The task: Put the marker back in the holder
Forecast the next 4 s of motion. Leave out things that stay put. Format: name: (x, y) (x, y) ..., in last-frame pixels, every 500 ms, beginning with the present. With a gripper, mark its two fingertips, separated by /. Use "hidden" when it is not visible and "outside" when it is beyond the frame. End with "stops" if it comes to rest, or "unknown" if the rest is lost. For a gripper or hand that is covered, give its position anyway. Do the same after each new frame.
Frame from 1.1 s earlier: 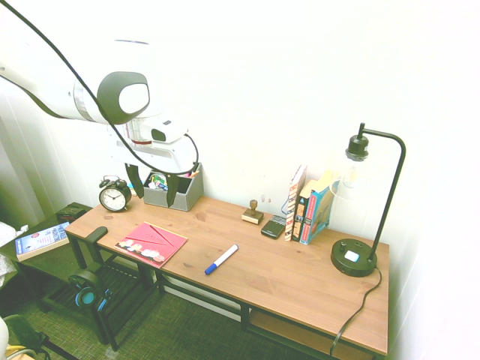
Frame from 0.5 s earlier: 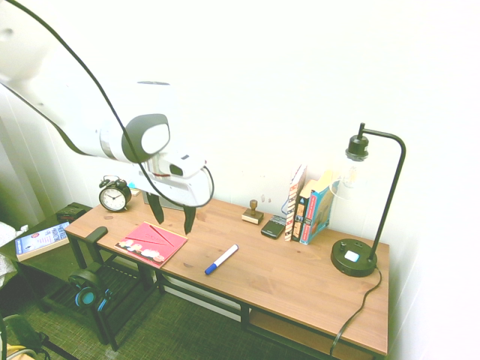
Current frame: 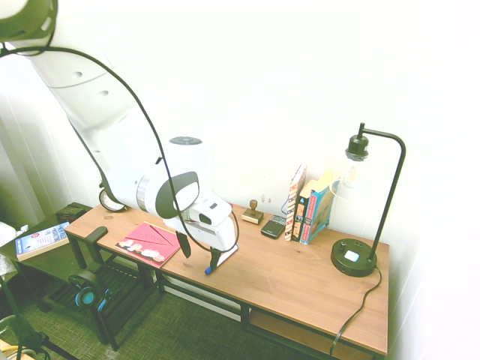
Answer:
white marker with blue cap: (222, 259) (222, 259) (215, 250) (199, 228) (183, 205) (168, 176) (167, 176) (171, 185) (173, 190)
gripper: (213, 266)/(190, 255) (222, 271)/(199, 259) (222, 267)/(207, 259) (220, 265)/(212, 261) (185, 222)/(183, 220) (156, 171)/(155, 169) (159, 177)/(159, 175) (167, 184)/(167, 182) (167, 187)/(166, 179)

